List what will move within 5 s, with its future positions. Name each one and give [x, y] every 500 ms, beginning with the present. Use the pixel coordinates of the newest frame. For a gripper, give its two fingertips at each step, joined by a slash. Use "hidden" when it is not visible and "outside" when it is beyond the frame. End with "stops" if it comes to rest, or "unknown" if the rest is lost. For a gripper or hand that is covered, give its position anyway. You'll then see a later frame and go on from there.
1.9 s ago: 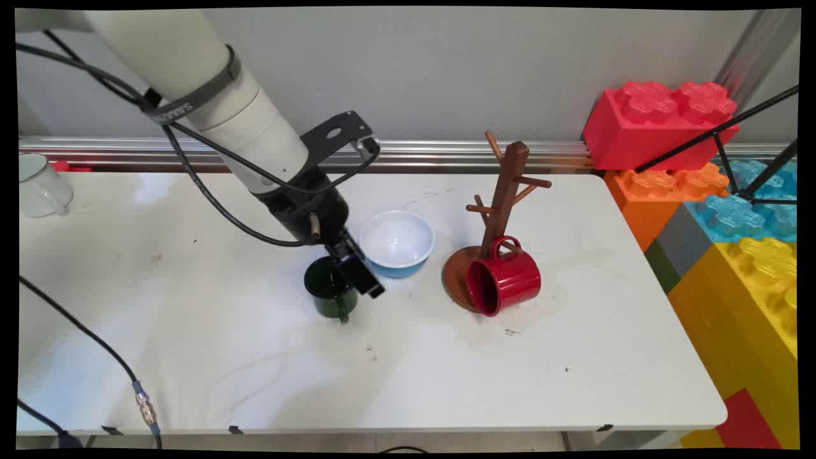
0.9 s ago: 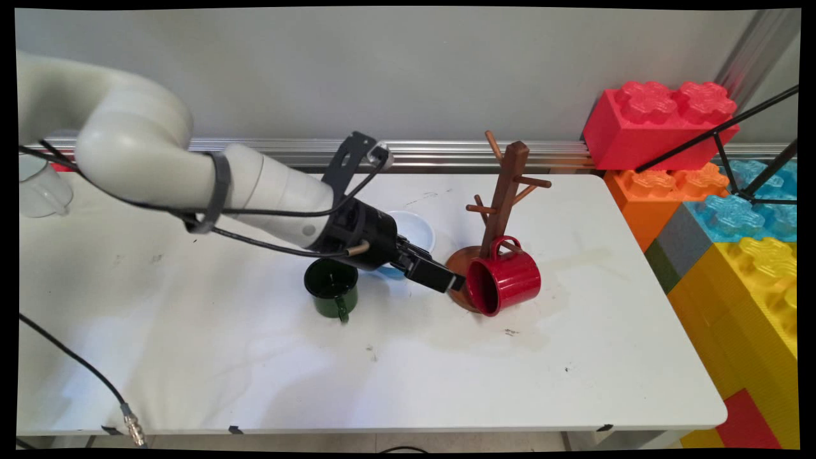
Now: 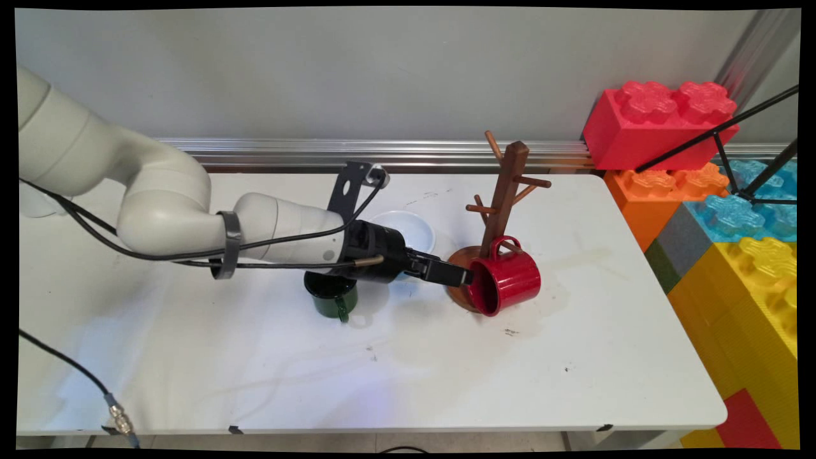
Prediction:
red mug: [504, 279] [504, 279] [504, 279] [504, 279] [504, 279] [504, 279] [503, 279] [506, 279] [516, 281] [533, 291] [537, 300]
black robot gripper: [471, 277]/[454, 272] [482, 279]/[466, 275] [498, 283]/[479, 279] [512, 284]/[492, 280] [521, 284]/[500, 281] [522, 284]/[506, 282] [516, 285]/[509, 284] [517, 286]/[514, 284] [526, 287]/[522, 286] [542, 297]/[537, 296] [546, 307]/[541, 305]

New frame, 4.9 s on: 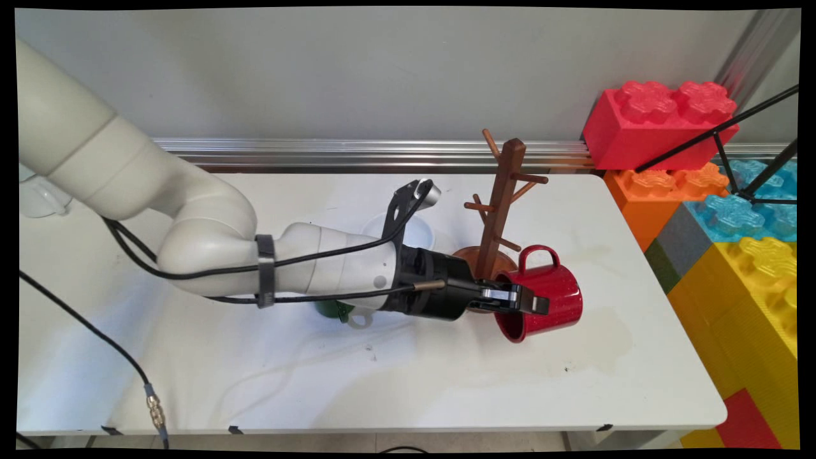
red mug: [539, 300] [519, 302] [487, 294] [453, 288] [421, 286] [398, 293] [388, 303] [381, 316] [378, 323] [380, 329] [381, 332]
black robot gripper: [548, 306]/[543, 305] [530, 312]/[524, 309] [498, 305]/[493, 302] [465, 299]/[461, 296] [435, 297]/[432, 294] [415, 302]/[413, 299] [408, 314]/[405, 310] [402, 330]/[400, 326] [401, 339]/[398, 335] [402, 346]/[399, 342] [403, 348]/[400, 344]

